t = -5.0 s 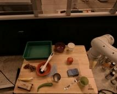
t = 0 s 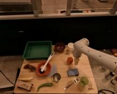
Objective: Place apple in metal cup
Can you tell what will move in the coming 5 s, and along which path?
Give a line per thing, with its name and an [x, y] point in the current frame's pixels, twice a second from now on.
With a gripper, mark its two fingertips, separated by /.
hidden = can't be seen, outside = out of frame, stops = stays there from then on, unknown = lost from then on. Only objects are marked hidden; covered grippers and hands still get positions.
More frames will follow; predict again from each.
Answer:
robot's right gripper: [76, 65]/[72, 54] [75, 65]/[72, 54] [75, 65]/[71, 54] [75, 65]/[71, 55] [75, 65]/[71, 55] [75, 66]/[70, 56] [75, 66]/[70, 56] [75, 66]/[70, 57] [76, 67]/[70, 57] stops

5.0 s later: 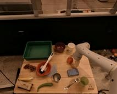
robot's right gripper: [76, 67]/[70, 58] [76, 67]/[70, 58] [77, 67]/[70, 58] [77, 67]/[70, 58] [77, 67]/[70, 58] [77, 66]/[71, 58] [77, 66]/[71, 59] [77, 66]/[71, 59] [76, 65]/[72, 60] [76, 63]/[73, 60] [77, 65]/[71, 59]

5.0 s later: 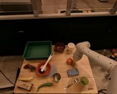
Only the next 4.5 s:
red-yellow apple: [70, 61] [69, 62] [68, 63] [67, 63] [66, 64] [65, 65] [64, 66] [63, 66] [62, 67] [61, 68]
robot's right gripper: [77, 65]/[71, 59] [76, 63]/[72, 59] [77, 64]/[70, 58] [76, 65]/[68, 58] [76, 67]/[67, 60] [76, 68]/[66, 61] [74, 68]/[64, 61] [73, 68]/[63, 62] [72, 68]/[62, 62] [71, 68]/[61, 63]

